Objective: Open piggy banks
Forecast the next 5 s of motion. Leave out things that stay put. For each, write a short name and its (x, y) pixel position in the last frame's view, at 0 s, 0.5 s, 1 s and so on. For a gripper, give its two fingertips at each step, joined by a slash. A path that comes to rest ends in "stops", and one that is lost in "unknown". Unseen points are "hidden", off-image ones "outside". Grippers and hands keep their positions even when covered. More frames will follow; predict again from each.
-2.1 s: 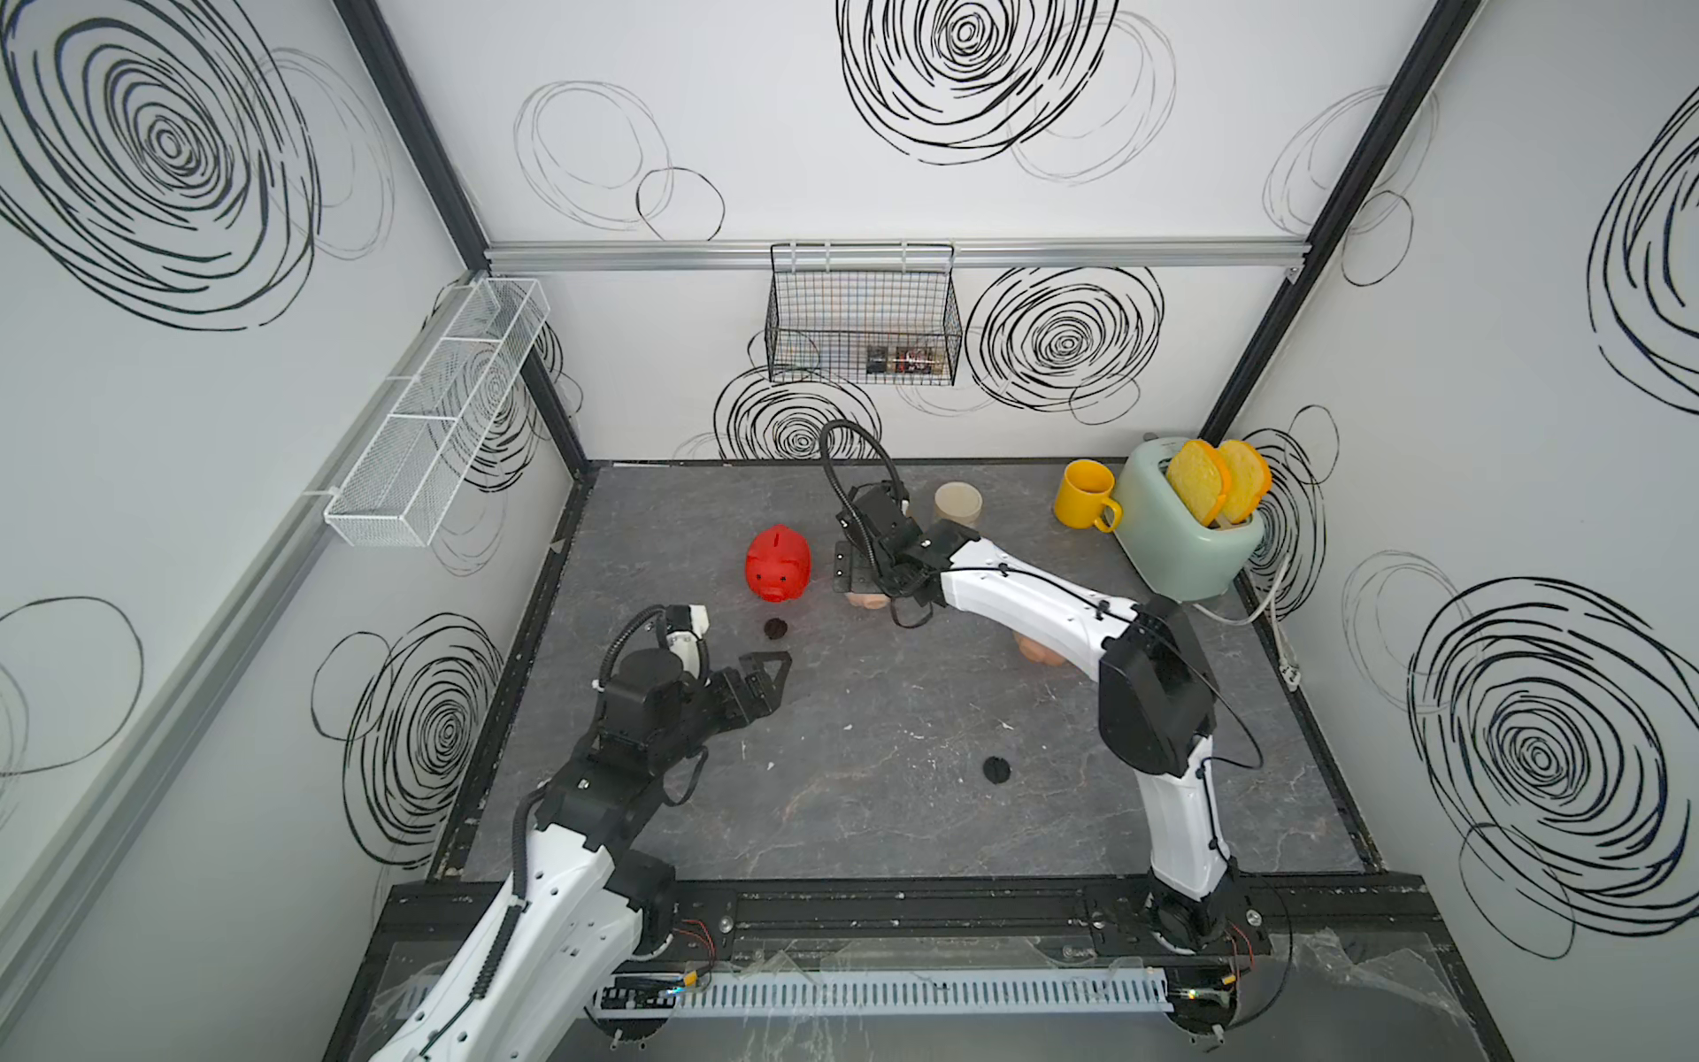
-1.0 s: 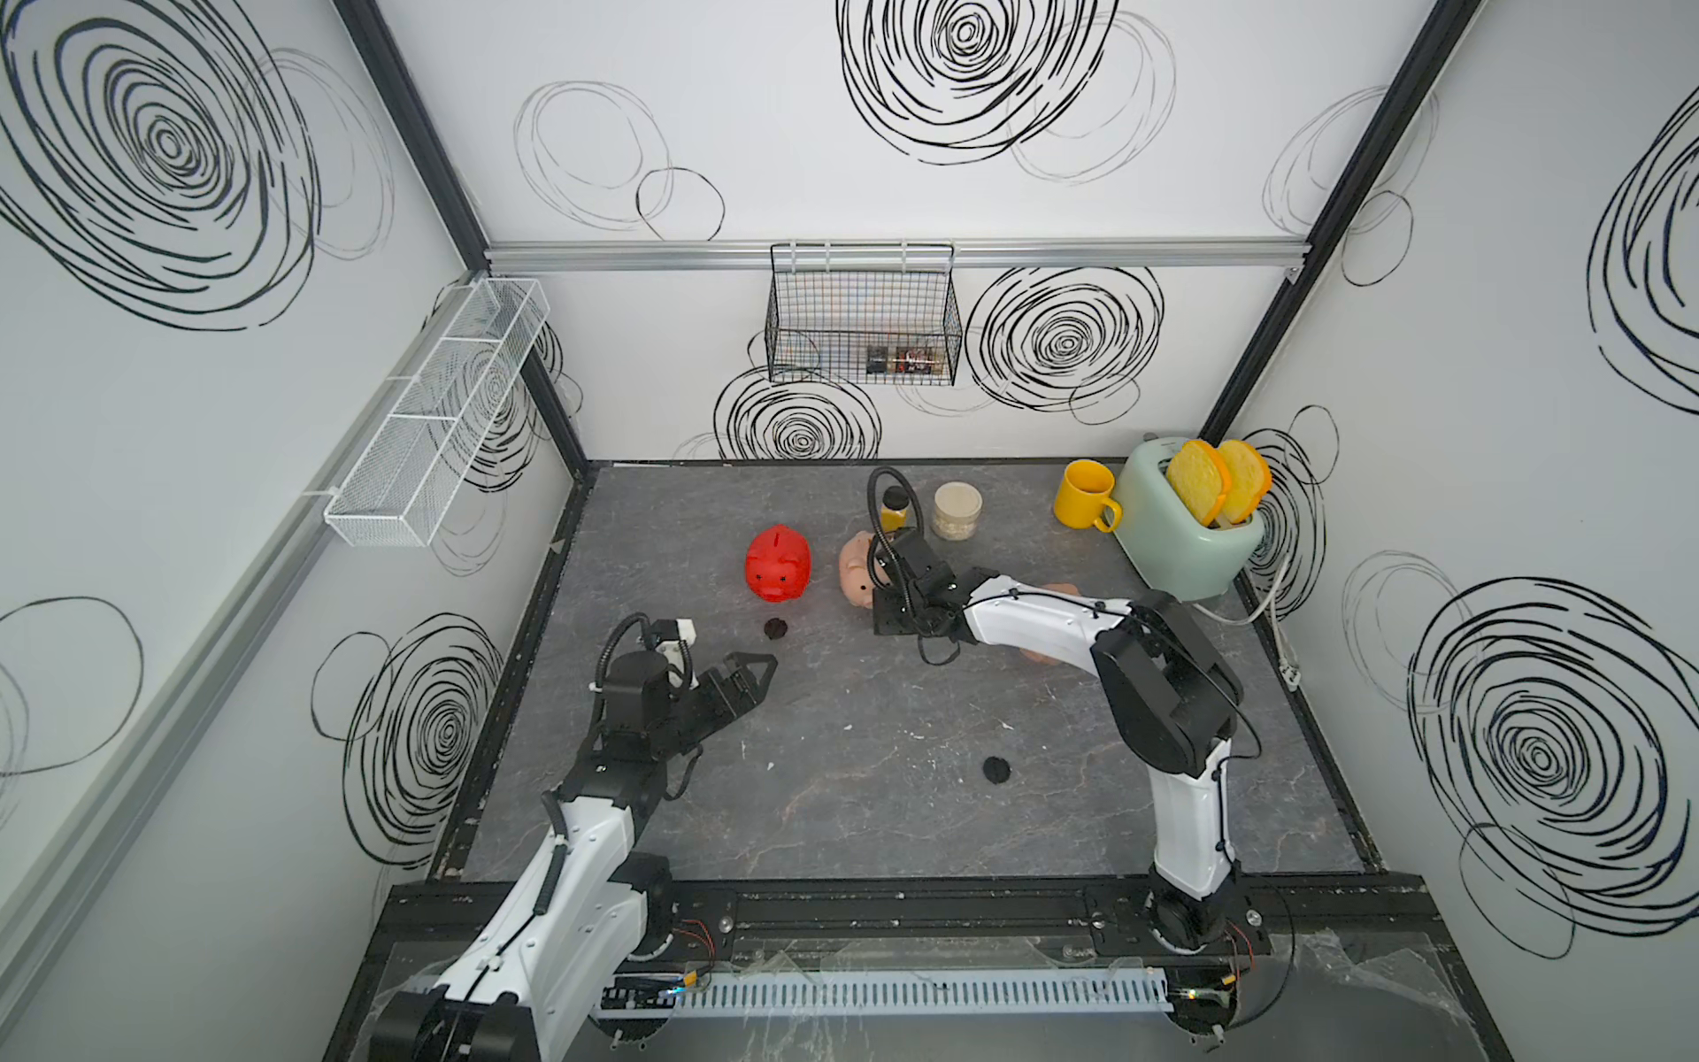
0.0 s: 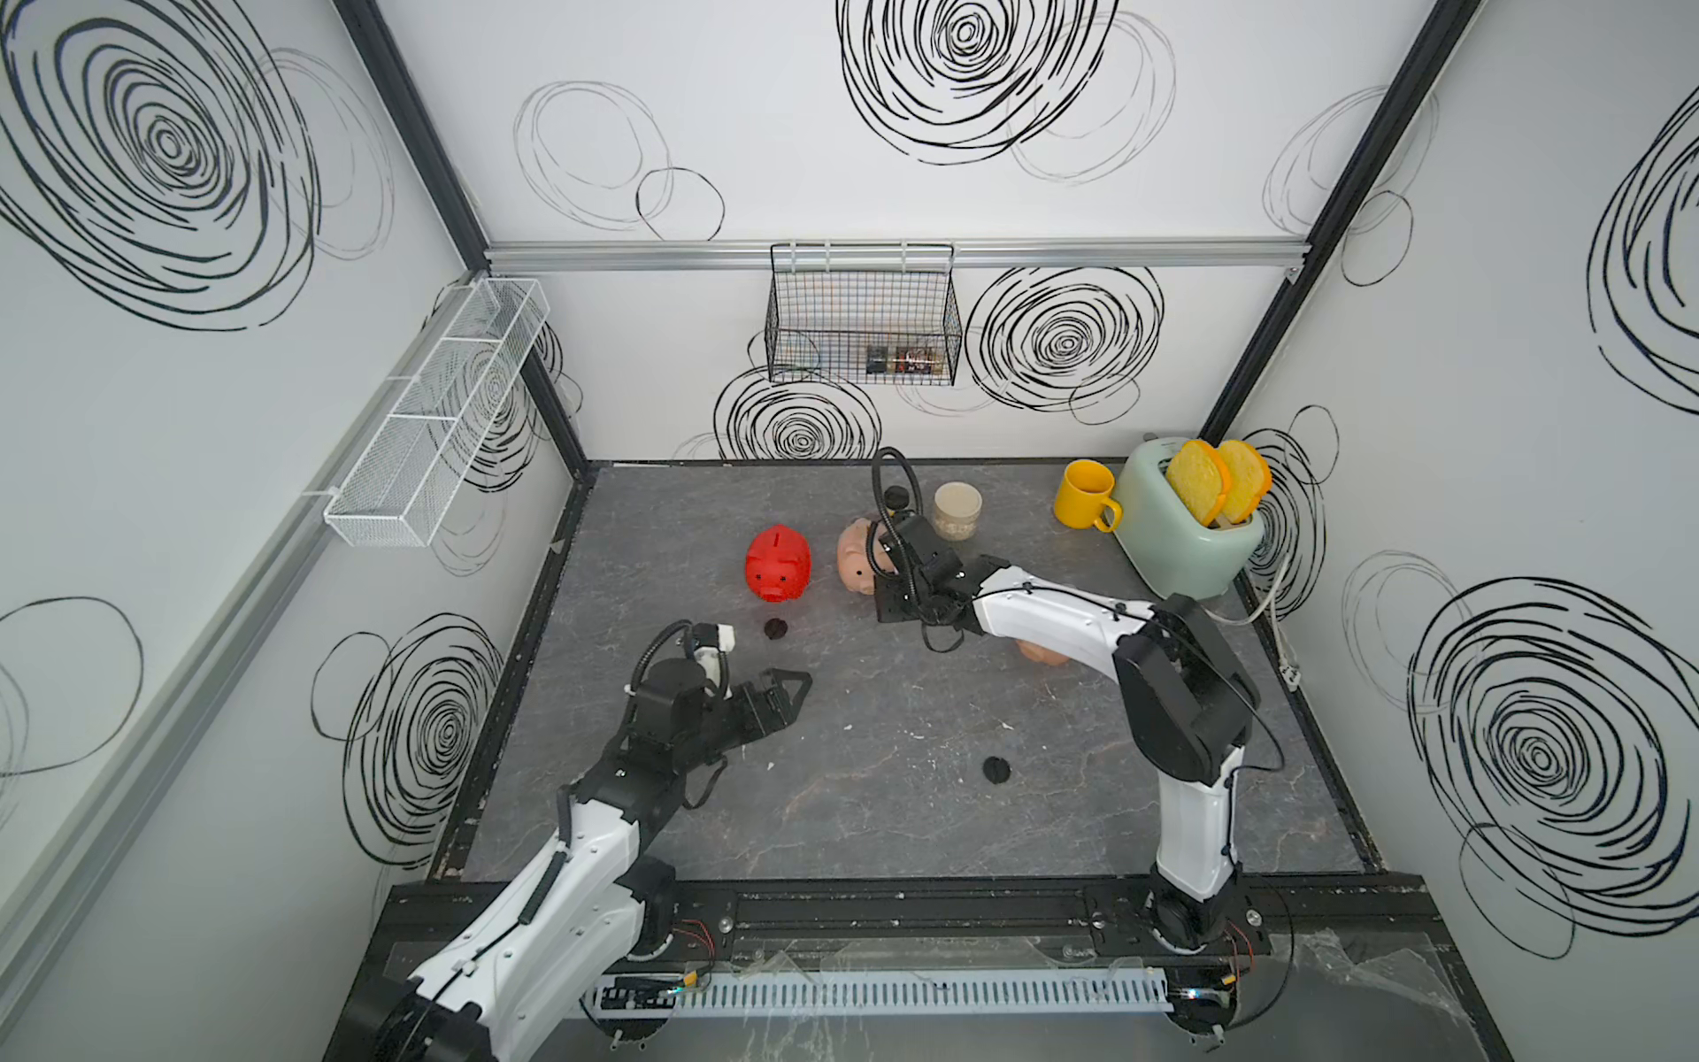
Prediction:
black round plug: (995, 770) (995, 770) (995, 770) (995, 770) (995, 770) hidden hidden hidden hidden (887, 627) (882, 624)
robot's left gripper: (767, 696)/(810, 679) (836, 743)/(883, 749) (883, 773)/(931, 788) (893, 768)/(940, 783) (895, 766)/(942, 781) (895, 763)/(942, 777) (892, 761)/(939, 772) (849, 710)/(891, 710) (791, 671)/(830, 653) stops
robot's right gripper: (876, 595)/(907, 592) (952, 679)/(980, 678) (989, 755)/(1005, 756) (993, 769)/(1004, 770) (994, 769)/(1005, 769) (990, 766)/(1000, 766) (992, 767)/(996, 767) (965, 718)/(968, 719) (910, 637)/(913, 638) (884, 624)/(887, 625) (878, 621)/(881, 622)

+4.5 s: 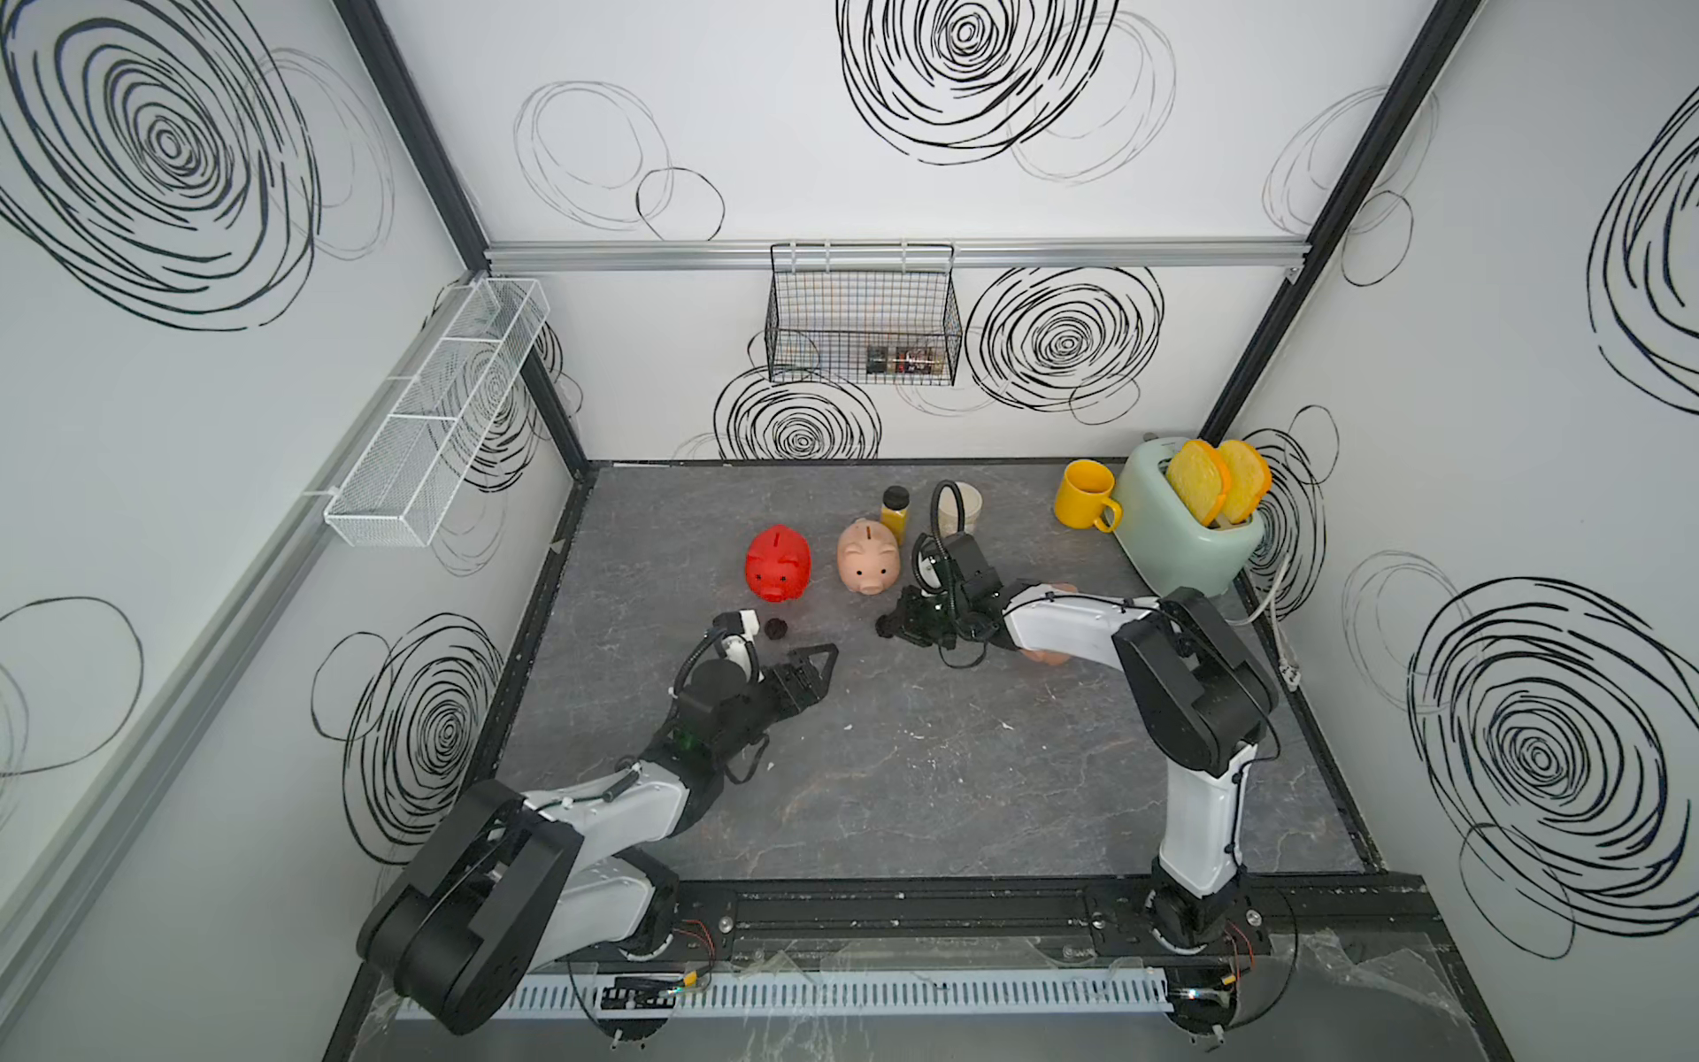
tan piggy bank: (1051, 624) (1051, 624) (1051, 624) (1051, 624) (1051, 624) (1051, 624) (1051, 624) (1051, 624) (1038, 636) (1003, 666) (963, 710)
robot's left gripper: (796, 665)/(834, 647) (798, 664)/(835, 646) (799, 664)/(837, 646) (799, 661)/(837, 644) (799, 661)/(837, 644) (825, 650)/(869, 644) (935, 656)/(984, 670) (972, 664)/(1021, 684) (943, 659)/(992, 674) (892, 648)/(946, 660) (873, 708)/(930, 723)
robot's right gripper: (885, 624)/(887, 625) (878, 621)/(881, 622) (875, 619)/(877, 621) (871, 617)/(876, 620) (869, 617)/(876, 621) (894, 594)/(901, 598) (1050, 584)/(1070, 595) (1075, 588)/(1113, 612) (1048, 584)/(1085, 607) (991, 619)/(1030, 636) (993, 636)/(1033, 654)

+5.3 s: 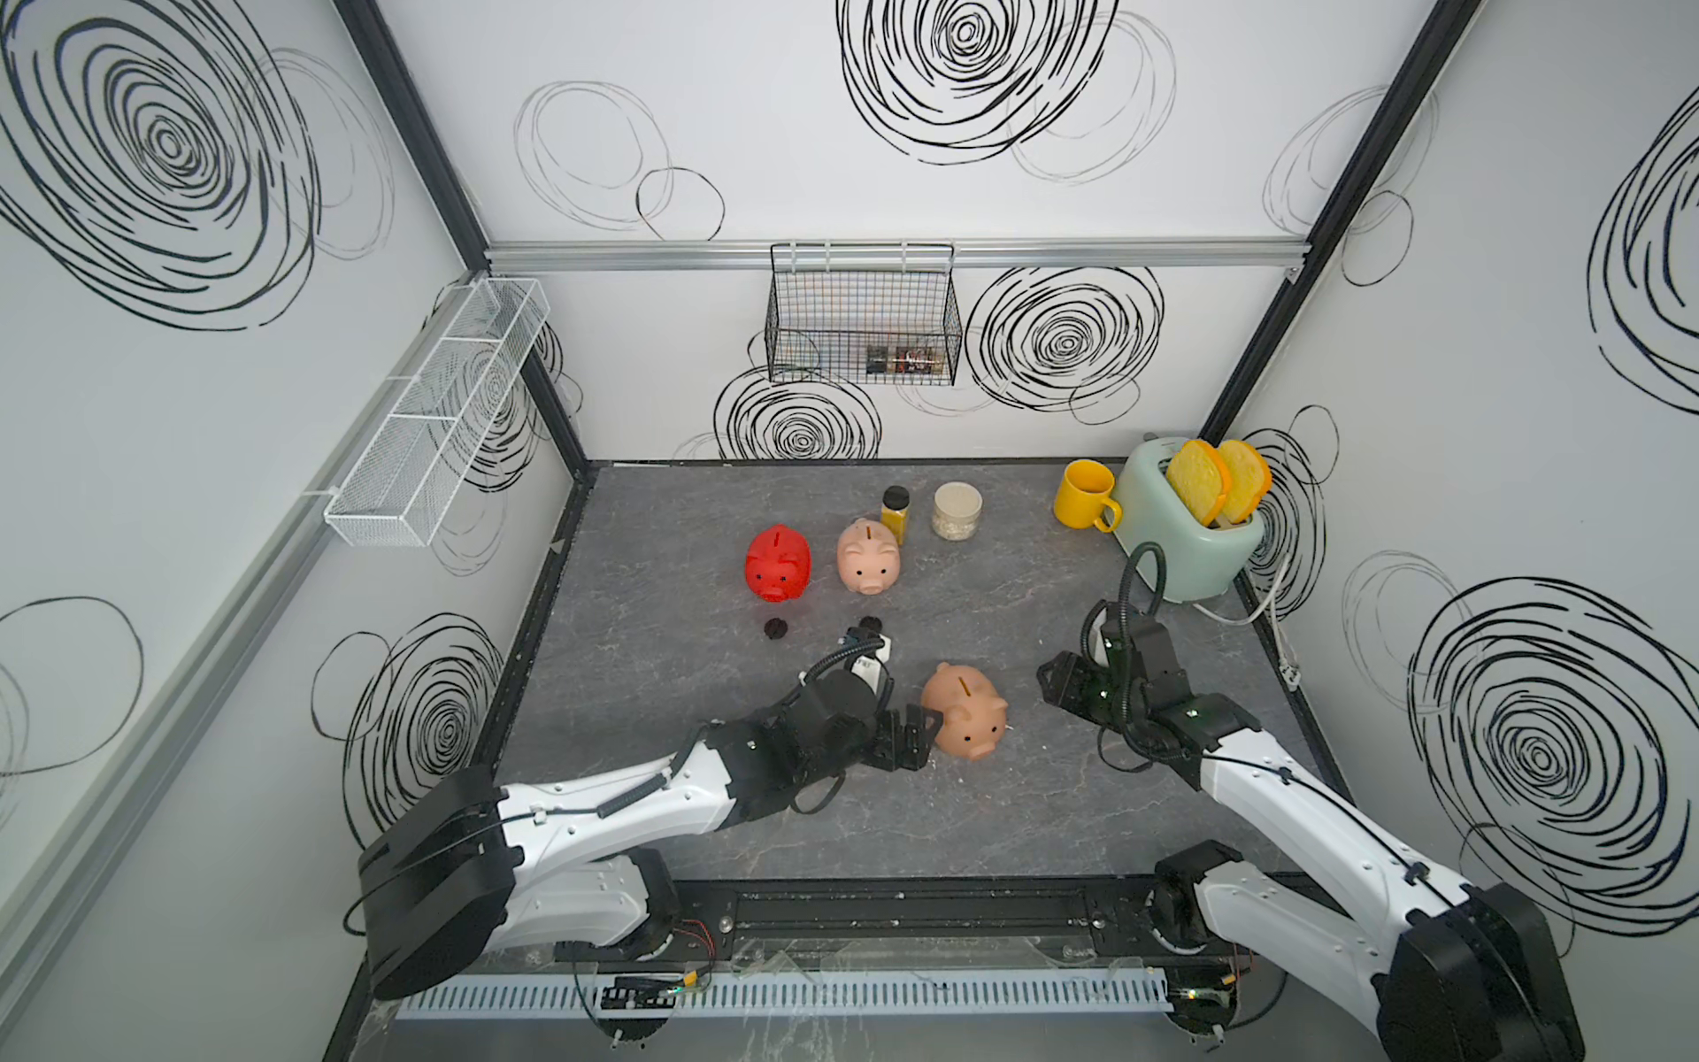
tan piggy bank: (961, 712) (945, 714) (924, 720) (916, 721) stops
robot's left gripper: (881, 705)/(940, 716) (845, 698)/(902, 695) (831, 687)/(893, 688) (853, 704)/(917, 706) (854, 700)/(923, 706) (873, 706)/(944, 722) (868, 714)/(937, 731) (868, 715)/(938, 733) (875, 714)/(941, 732) (874, 713)/(931, 718) (875, 721)/(914, 714)
robot's right gripper: (1037, 672)/(1070, 686) (987, 712)/(1017, 720) (963, 707)/(996, 716) (946, 745)/(977, 748) (959, 719)/(1002, 724) (1003, 698)/(1052, 714) (1004, 701)/(1052, 716) (1003, 703)/(1051, 719) (1003, 706)/(1051, 722) (995, 706)/(1037, 716) (972, 713)/(1002, 719)

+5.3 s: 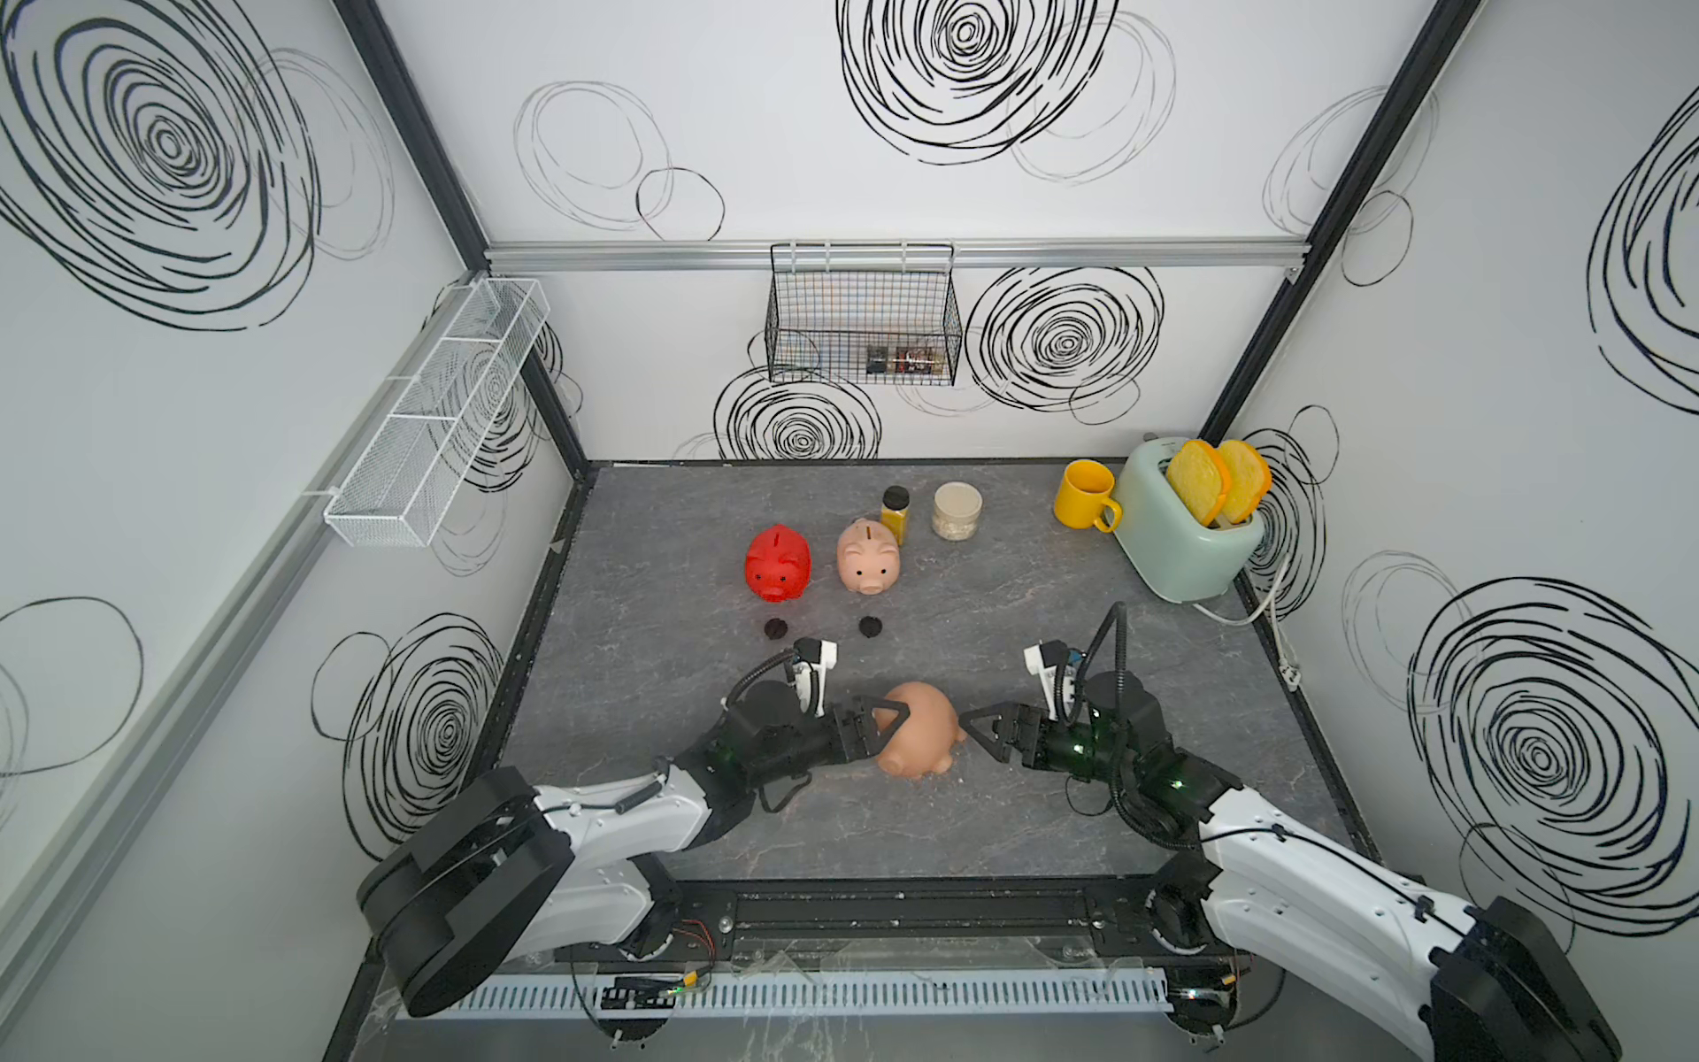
tan piggy bank: (916, 730) (906, 745) (891, 753) (872, 741) stops
robot's left gripper: (872, 717)/(907, 709) (855, 730)/(890, 719) (843, 721)/(875, 710) (810, 718)/(850, 707) (814, 702)/(860, 694) (826, 712)/(871, 710) stops
robot's right gripper: (960, 721)/(992, 728) (959, 720)/(993, 727) (960, 718)/(995, 725) (947, 737)/(982, 738) (920, 746)/(942, 747) (931, 746)/(948, 749) (931, 743)/(948, 746) (936, 748)/(949, 752) (921, 748)/(930, 752) (910, 750)/(917, 754) (898, 746)/(904, 751)

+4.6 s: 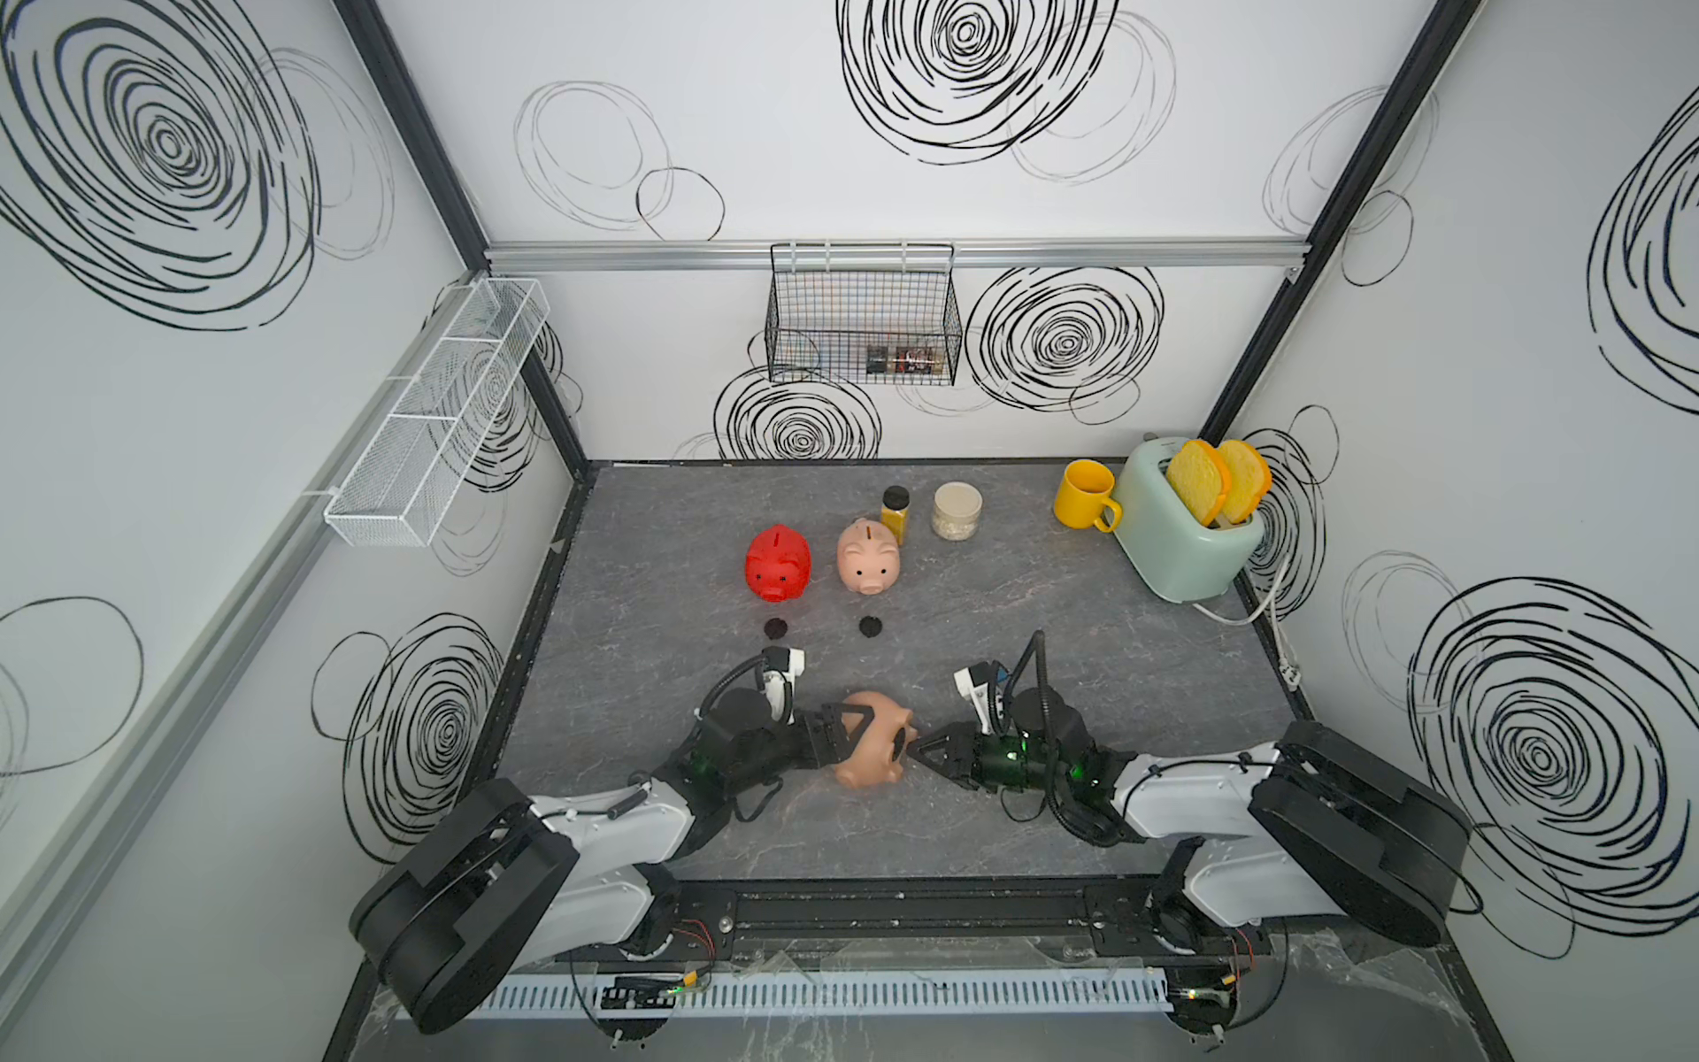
robot's right gripper: (906, 751)/(913, 755) (897, 746)/(903, 750) (895, 748)/(901, 752) (893, 745)/(898, 749) (888, 742)/(893, 747) (889, 742)/(891, 745) (889, 741)/(890, 742) (887, 739)/(889, 740) stops

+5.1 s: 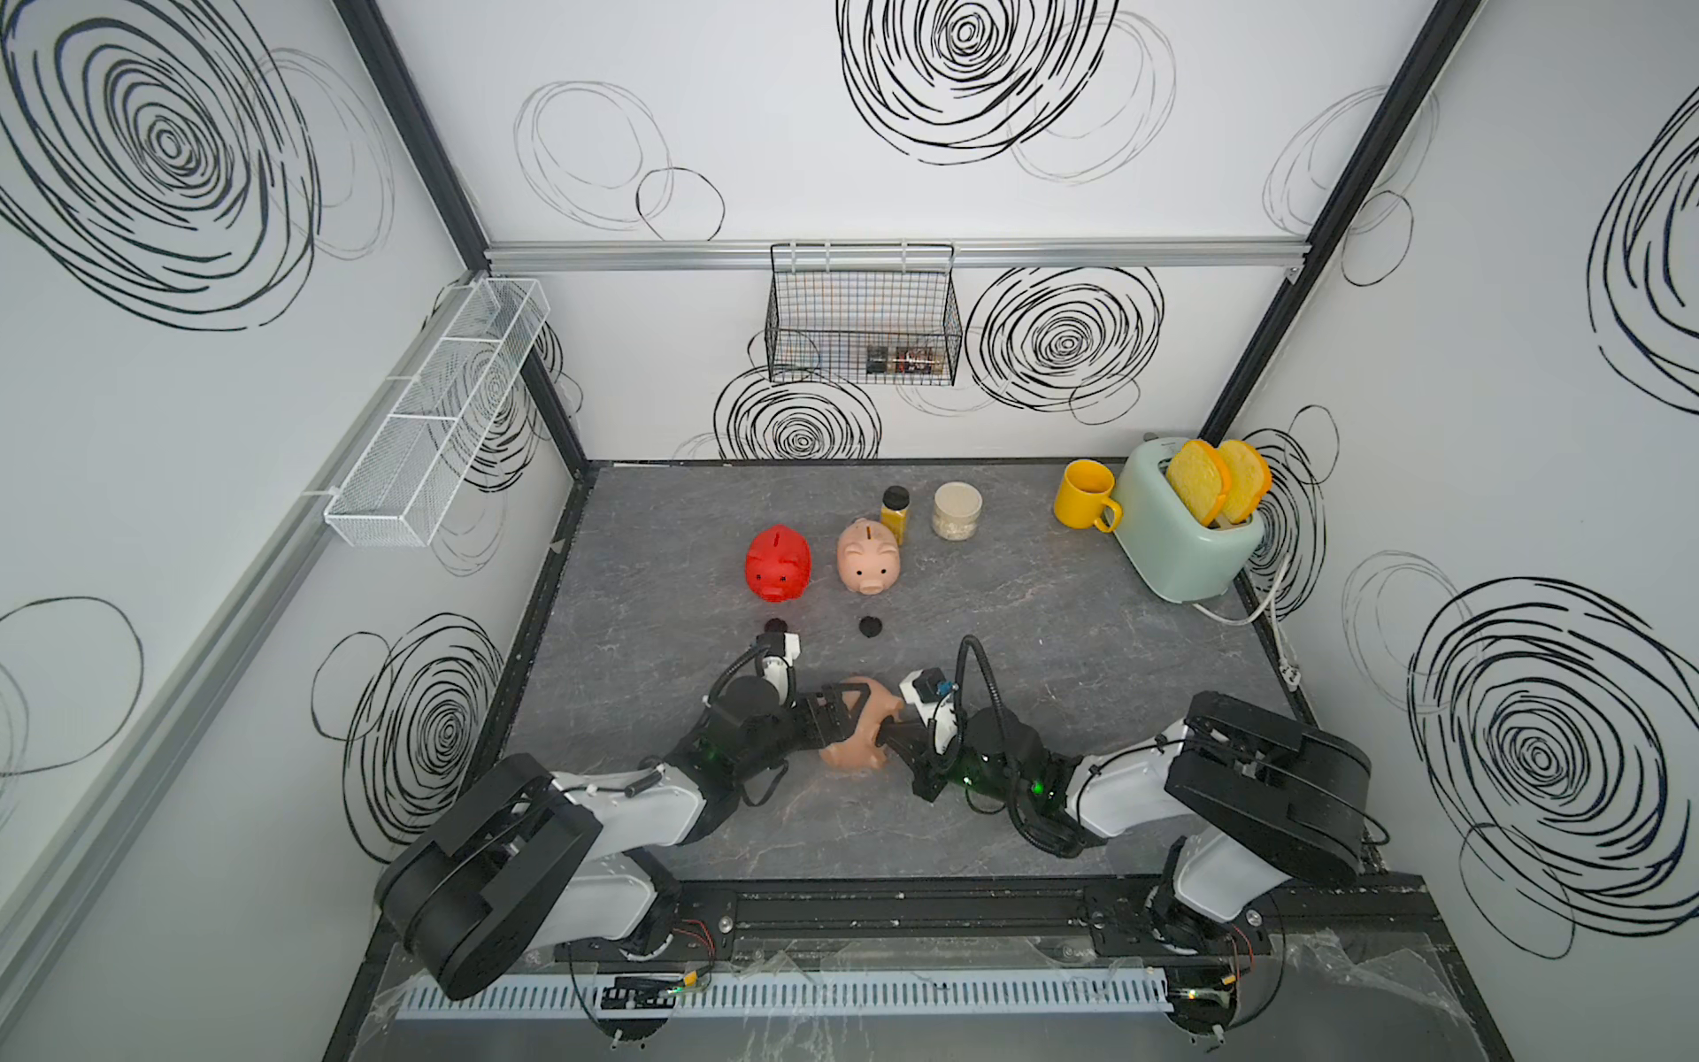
black round plug: (884, 730) (884, 730) (893, 732) (901, 735) (915, 740) (944, 736) hidden hidden hidden (1041, 759) (1043, 765)
robot's right gripper: (881, 733)/(883, 731) (883, 730)/(885, 728) (892, 733)/(894, 730) (906, 738)/(908, 736) (915, 743)/(917, 740) (939, 740)/(942, 738) (990, 723)/(993, 723) (1011, 733)/(1014, 734) (1036, 736)/(1039, 736) (1041, 761)/(1045, 762) (1030, 754)/(1052, 758)

